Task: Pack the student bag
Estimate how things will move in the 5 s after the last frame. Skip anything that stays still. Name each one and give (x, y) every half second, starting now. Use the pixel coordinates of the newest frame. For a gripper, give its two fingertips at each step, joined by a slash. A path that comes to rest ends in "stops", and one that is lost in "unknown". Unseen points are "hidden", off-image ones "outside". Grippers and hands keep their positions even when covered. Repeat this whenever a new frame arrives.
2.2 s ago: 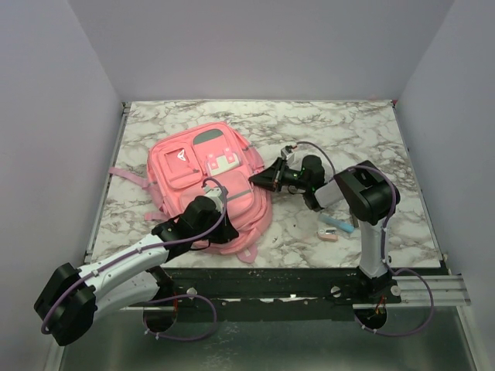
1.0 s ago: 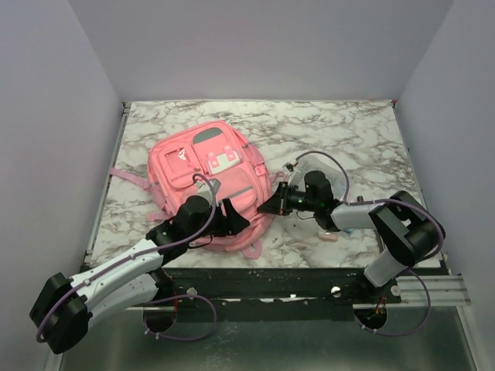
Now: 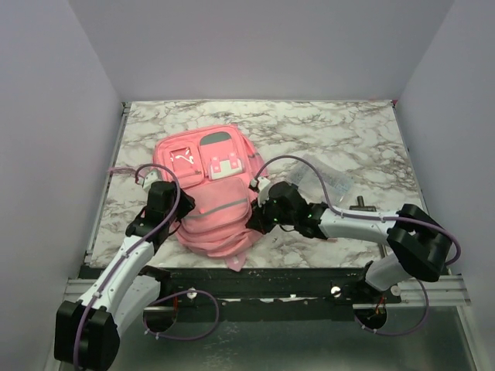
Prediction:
pink backpack: (211, 189) (233, 193) (232, 193) (231, 193) (228, 190) (229, 184) (231, 181) (231, 179) (229, 177) (223, 175) (213, 179)
robot's left gripper: (185, 205)/(194, 199) (198, 201)/(200, 199) (190, 204)/(202, 196) (225, 218)/(239, 218) (242, 223)/(258, 226) (246, 212)/(257, 214) (245, 212)/(255, 214) (249, 212)/(253, 213) (238, 211)/(238, 211) (212, 210)/(212, 210) (238, 218)/(238, 218)
robot's right gripper: (246, 225)/(246, 225) (233, 239)/(233, 239) (263, 200)/(272, 200) (262, 204)/(266, 206) (254, 197)/(254, 197) (254, 192)/(254, 192) (255, 190)/(255, 190) (255, 190)/(255, 190) (253, 186)/(253, 186) (249, 179)/(249, 179) (248, 172)/(259, 175)

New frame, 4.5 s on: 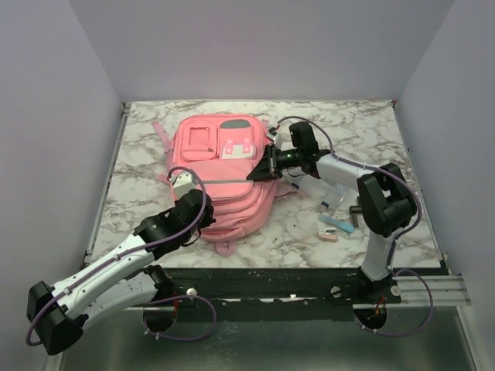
pink backpack: (223, 175) (213, 179) (205, 182) (206, 180) (212, 172) stops
robot's left gripper: (212, 211)/(212, 211) (238, 218)/(238, 218) (239, 218)/(239, 218) (230, 220)/(230, 220) (205, 214)/(205, 214) (192, 216)/(207, 207) (191, 205)/(212, 196) (208, 202)/(229, 198) (224, 180)/(249, 187) (233, 179)/(254, 191) (230, 187)/(246, 197)
robot's right gripper: (249, 179)/(249, 179) (248, 172)/(260, 175) (240, 187)/(247, 195) (246, 186)/(246, 186) (250, 181)/(250, 181) (252, 177)/(254, 181) (292, 177)/(310, 182) (319, 215)/(337, 235) (323, 221)/(336, 245) (328, 221)/(337, 243) (324, 223)/(332, 237)

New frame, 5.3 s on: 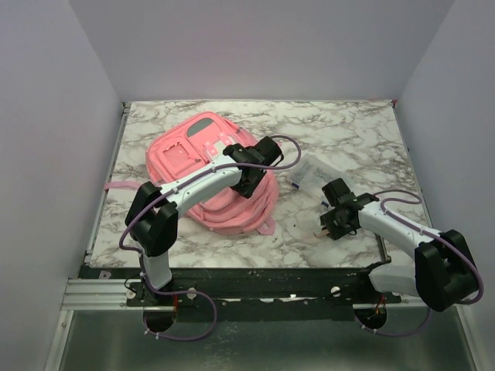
small pink stapler: (324, 232) (323, 231) (302, 203) (261, 192) (236, 185) hidden hidden hidden hidden hidden hidden
light blue highlighter: hidden (338, 224) (338, 224) (337, 224) (336, 223) (336, 223) (336, 223) (337, 223) (337, 224) (333, 229) (326, 232)
robot's left gripper: (233, 188)/(241, 193) (231, 180)/(231, 180) (225, 173)/(225, 173) (223, 170)/(223, 170) (225, 170)/(225, 170) (227, 168)/(227, 168) (227, 168)/(227, 168) (229, 171)/(229, 171) stops
robot's right gripper: (325, 226)/(330, 234) (325, 225)/(329, 230) (301, 195)/(306, 197) (252, 173)/(255, 174) (232, 177)/(236, 177) (220, 172)/(236, 176) (241, 171)/(258, 174) (325, 199)/(348, 214) (333, 197)/(352, 215) (325, 208)/(340, 226) (310, 223)/(328, 237)

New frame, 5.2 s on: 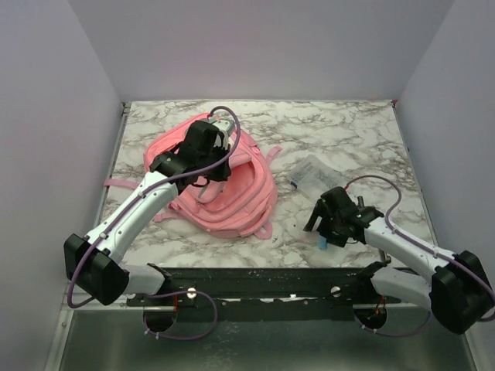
light blue highlighter: (323, 233) (320, 232) (313, 229) (283, 207) (235, 184) (229, 181) (229, 181) (229, 182) (229, 182) hidden hidden
robot's left gripper: (230, 172)/(230, 172) (231, 172)/(231, 172) (230, 172)/(230, 172) (230, 172)/(230, 172) (230, 172)/(230, 172) (230, 172)/(230, 172) (231, 173)/(231, 173) (231, 173)/(231, 173) (232, 175)/(235, 176) (212, 189)/(233, 193) (210, 205)/(221, 205)
robot's right gripper: (306, 229)/(327, 240) (313, 236)/(326, 241) (314, 236)/(319, 237) (278, 214)/(283, 214) (233, 188)/(236, 189) (228, 181)/(238, 187) (250, 177)/(262, 184) (251, 182)/(263, 191) (253, 186)/(253, 186) (263, 175)/(263, 175) (265, 174)/(266, 174)

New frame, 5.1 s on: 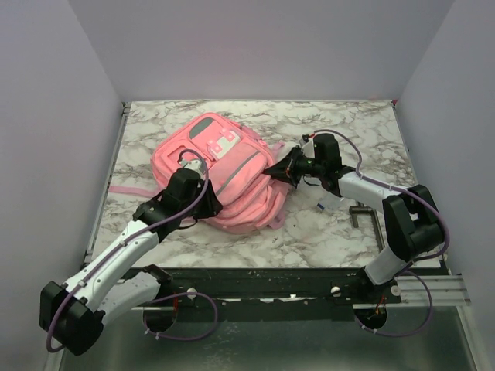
robot's left gripper: (214, 206)/(221, 205) (216, 211)/(221, 211) (217, 211)/(222, 210) (218, 210)/(219, 209) (233, 218)/(233, 218) (244, 223)/(245, 223) (214, 207)/(227, 201) (215, 211)/(223, 201) (220, 214)/(226, 204) (221, 219)/(226, 209) (223, 212)/(224, 210)
robot's right gripper: (265, 173)/(266, 173) (266, 173)/(266, 173) (265, 173)/(266, 173) (265, 173)/(266, 173) (266, 174)/(266, 175) (273, 177)/(282, 182) (250, 208)/(260, 201) (234, 221)/(240, 214) (234, 224)/(239, 217) (235, 220)/(235, 220) (238, 221)/(238, 221)

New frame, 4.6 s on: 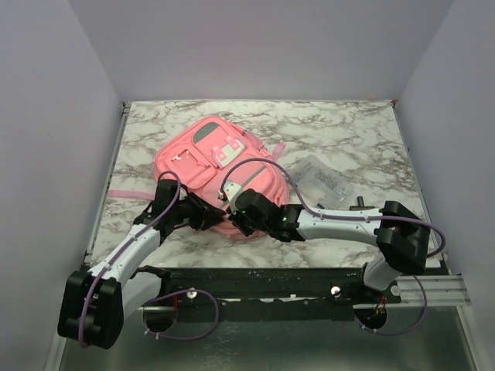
pink backpack: (221, 177) (218, 175) (212, 180) (211, 182) (210, 182) (211, 183) (212, 184) (212, 183) (212, 183) (212, 185) (210, 186)
robot's left gripper: (223, 217)/(225, 212) (220, 211)/(221, 209) (192, 208)/(193, 207) (190, 210)/(198, 198) (214, 220)/(220, 205) (220, 192)/(235, 200) (234, 207)/(240, 215) (236, 203)/(236, 203) (228, 202)/(228, 202) (225, 192)/(239, 208) (234, 201)/(234, 201)
robot's right gripper: (235, 221)/(235, 221) (242, 218)/(242, 218) (263, 197)/(263, 197) (251, 206)/(251, 206) (249, 208)/(249, 208) (250, 209)/(250, 209) (249, 207)/(249, 207) (250, 205)/(250, 205) (259, 197)/(259, 197) (251, 205)/(251, 205) (252, 201)/(252, 201)

